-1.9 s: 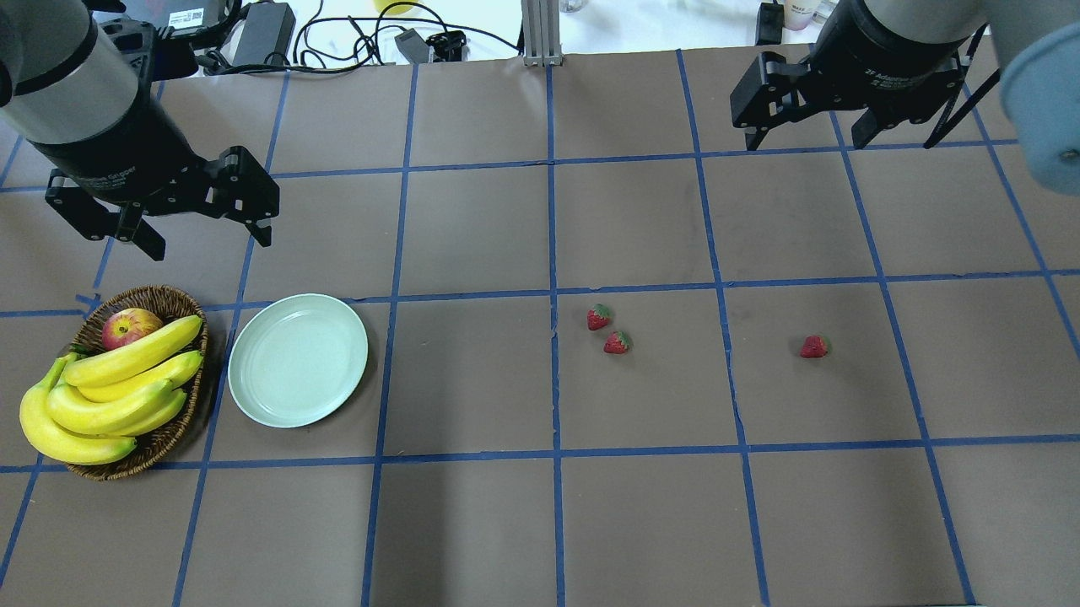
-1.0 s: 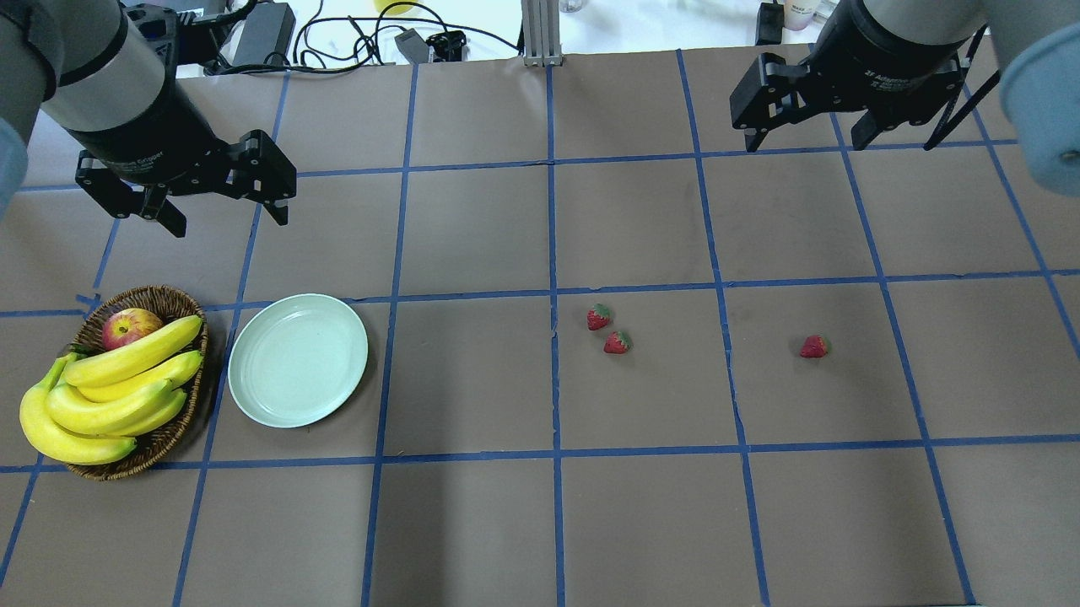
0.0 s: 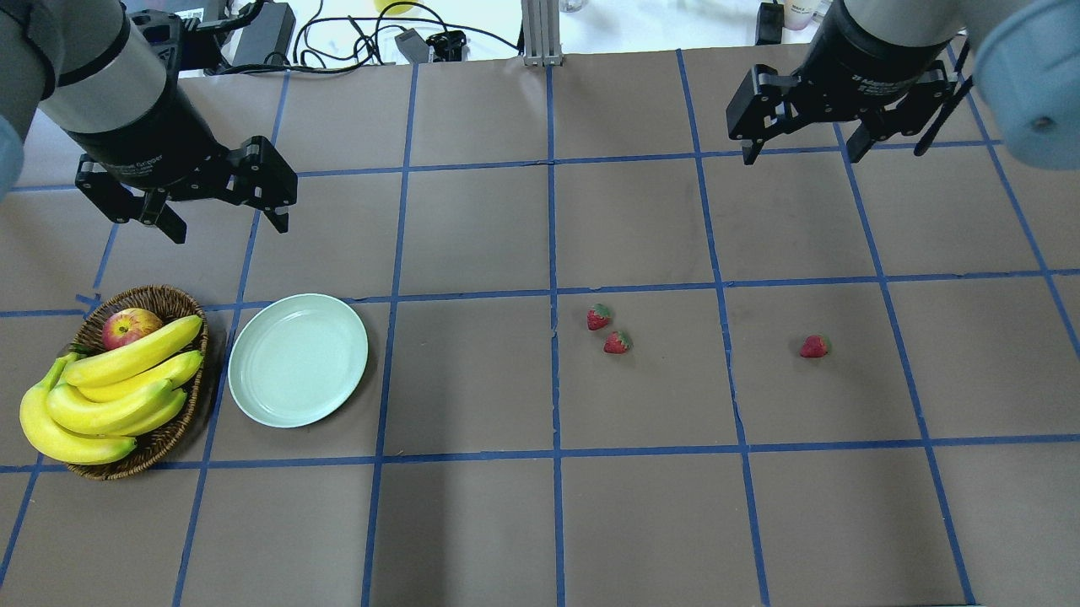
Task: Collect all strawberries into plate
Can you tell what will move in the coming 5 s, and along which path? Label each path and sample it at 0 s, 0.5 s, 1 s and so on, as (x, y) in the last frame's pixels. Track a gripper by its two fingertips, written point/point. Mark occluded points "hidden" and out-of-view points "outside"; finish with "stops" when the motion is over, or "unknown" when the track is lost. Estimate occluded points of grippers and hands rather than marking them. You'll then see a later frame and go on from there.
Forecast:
red strawberry: (599, 317) (599, 317) (599, 317) (599, 317) (599, 317) (599, 317) (599, 317) (596, 311) (528, 307) (491, 337) (487, 340)
robot's right gripper: (748, 156)/(844, 156) (715, 168)/(802, 167) (662, 179)/(743, 183) (575, 226)/(644, 233) (570, 281)/(631, 285) (572, 303)/(626, 306) (575, 315)/(624, 317) (587, 313)/(608, 314) (519, 307)/(540, 311) (472, 337)/(494, 343) (474, 319)/(534, 331)

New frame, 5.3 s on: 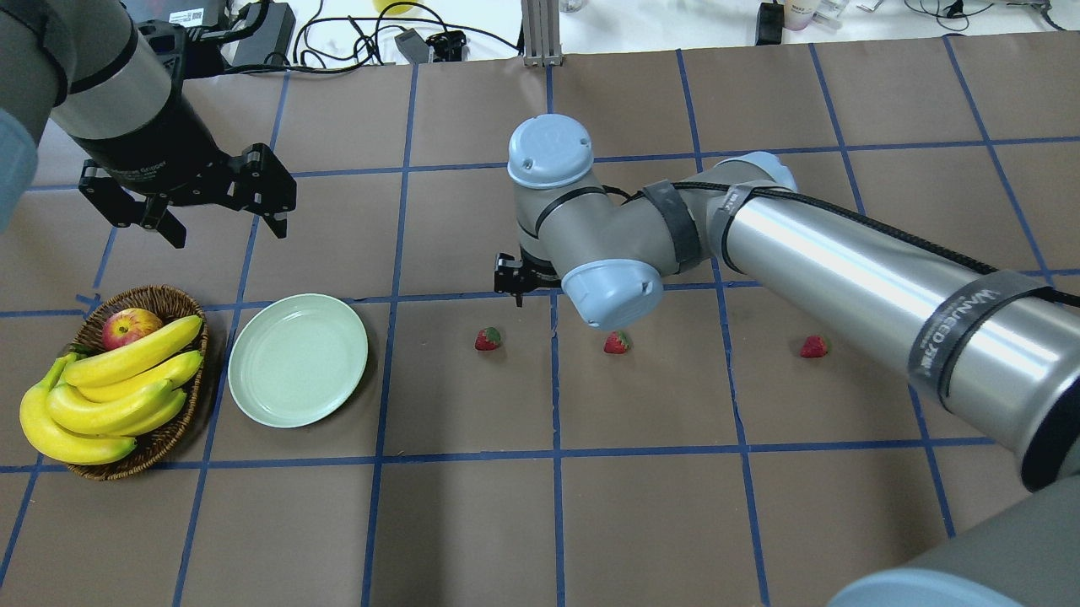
red strawberry: (618, 342) (618, 342) (625, 343) (609, 329) (544, 332) (500, 345) (483, 357) (467, 368) stops
robot's right gripper: (524, 301)/(585, 305) (601, 329)/(662, 328) (615, 344)/(651, 344) (607, 328)/(628, 330) (526, 330)/(547, 338) (492, 336)/(518, 348) (495, 319)/(539, 336) (591, 287)/(639, 294) (734, 275)/(786, 272) (786, 315)/(836, 315) (787, 336)/(839, 336)

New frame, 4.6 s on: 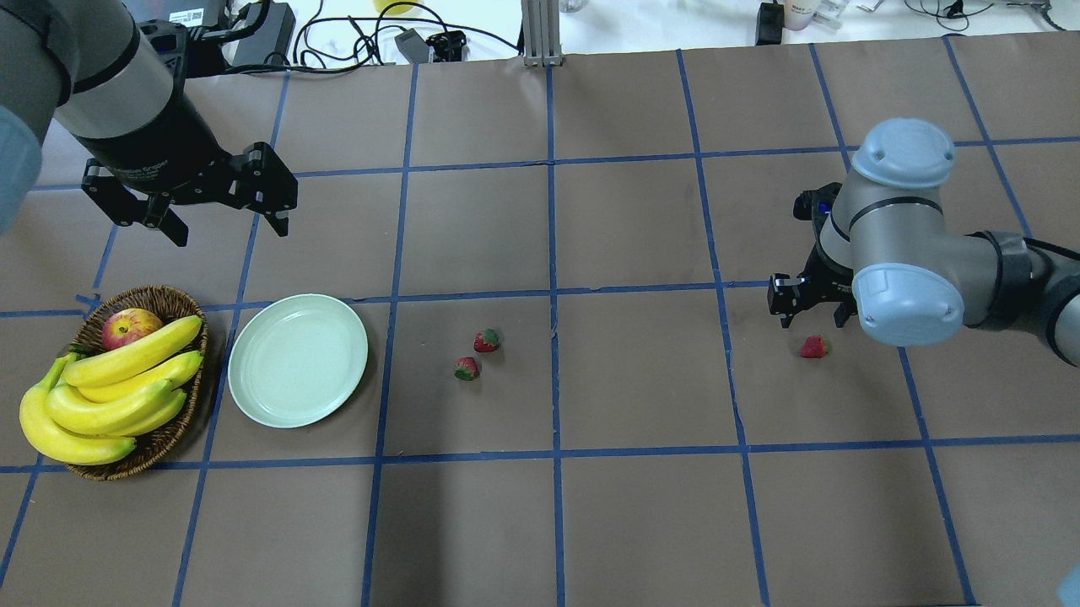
red strawberry: (815, 347) (815, 347) (815, 347) (802, 341) (777, 328) (709, 320) (556, 343) (501, 350) (482, 377) (472, 406) (471, 407)
robot's right gripper: (787, 320)/(837, 320) (787, 336)/(839, 337) (783, 339)/(844, 339) (794, 345)/(828, 346) (797, 330)/(822, 331) (703, 317)/(727, 320) (546, 338)/(567, 347) (484, 343)/(505, 353) (472, 334)/(519, 356) (480, 306)/(539, 328) (540, 227)/(616, 248)

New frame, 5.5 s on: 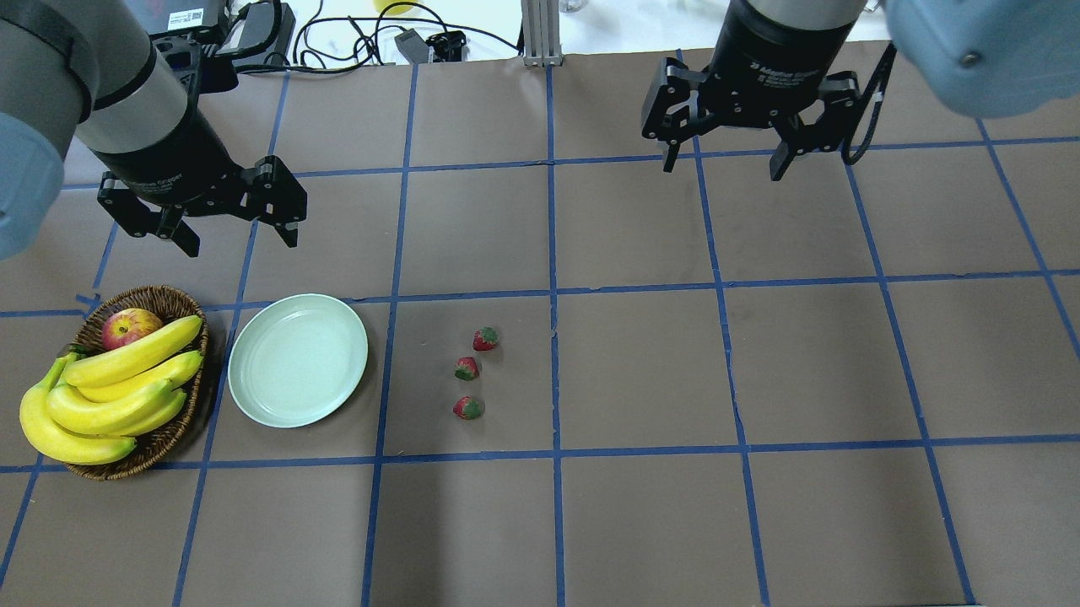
robot's left gripper: (201, 250)/(291, 240) (205, 255)/(293, 245) (214, 261)/(301, 250) (240, 276)/(323, 268) (291, 286)/(368, 281) (362, 318)/(430, 316) (393, 316)/(456, 319) (410, 346)/(468, 352) (426, 356)/(481, 360) (444, 364)/(486, 367) (461, 362)/(482, 363)
robot's right gripper: (674, 163)/(772, 172) (715, 127)/(817, 129) (700, 131)/(797, 135) (690, 135)/(785, 140) (691, 136)/(787, 141) (691, 131)/(786, 136) (691, 132)/(787, 136) (693, 139)/(788, 135) stops

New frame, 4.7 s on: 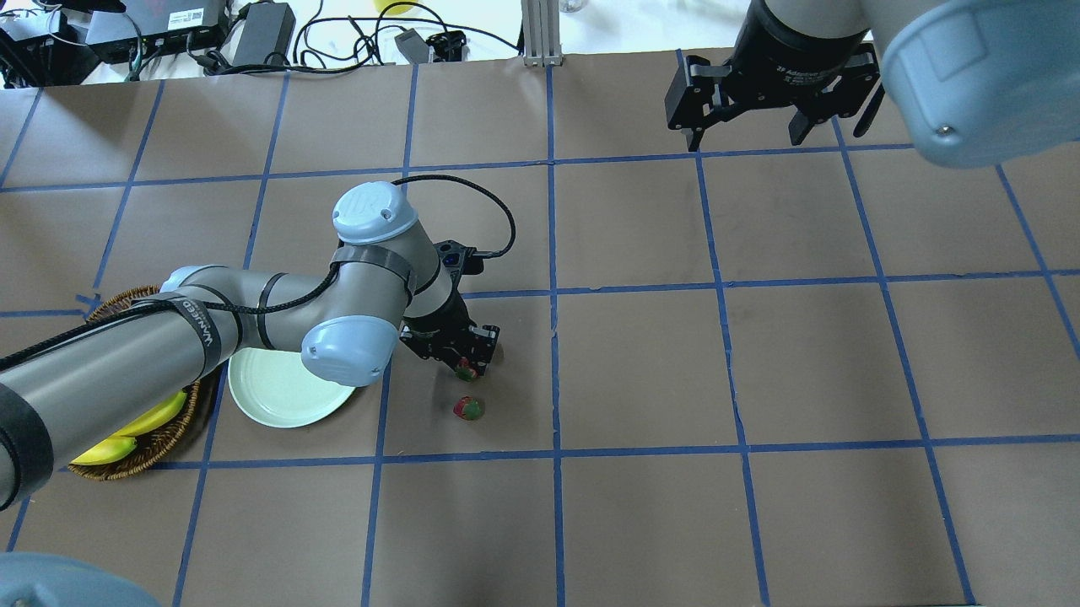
red strawberry: (467, 368) (465, 350) (432, 310) (382, 295) (334, 312) (285, 330) (266, 356) (282, 395) (285, 403) stops
robot's left gripper: (460, 368)/(480, 369) (460, 352)/(481, 352) (444, 315)/(464, 315) (336, 280)/(357, 279) (239, 328)/(260, 325) (242, 344)/(263, 341) (252, 338)/(284, 331) (261, 289)/(321, 277) (362, 273)/(421, 261) (421, 299)/(477, 301) (443, 323)/(495, 335)

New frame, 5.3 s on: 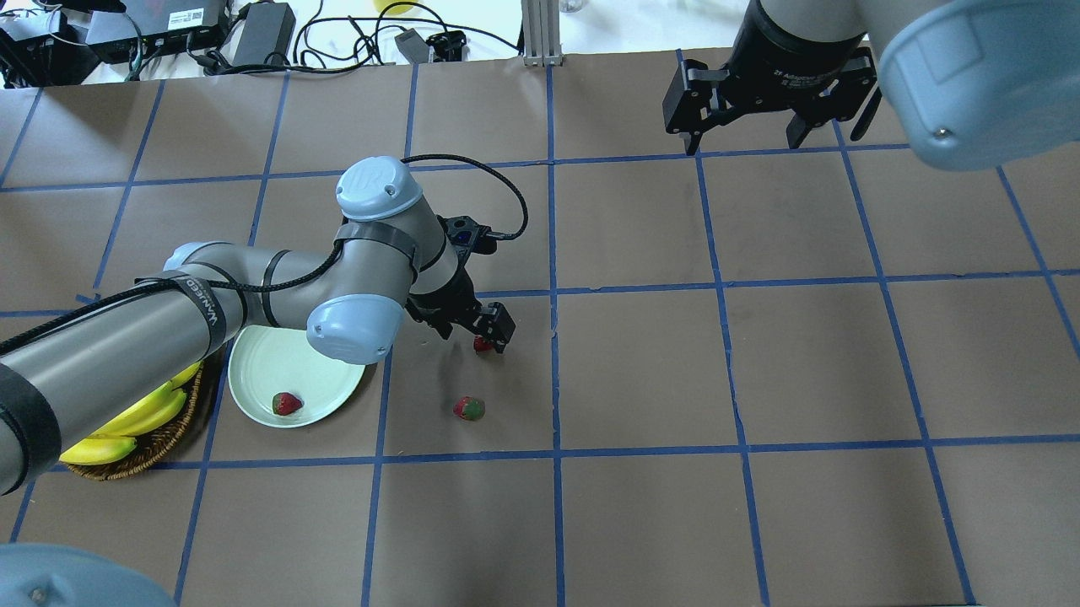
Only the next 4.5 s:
red strawberry: (488, 339) (485, 343) (483, 330) (437, 319) (345, 317) (277, 328) (300, 357) (332, 366) (340, 369) (341, 370)
robot's left gripper: (449, 334)/(500, 346) (463, 345)/(498, 354) (475, 340)/(490, 344) (456, 307)/(472, 311) (341, 293)/(358, 291) (270, 339)/(288, 335) (264, 356)/(291, 348) (281, 339)/(342, 326) (377, 350)/(443, 341) (420, 362)/(484, 363)

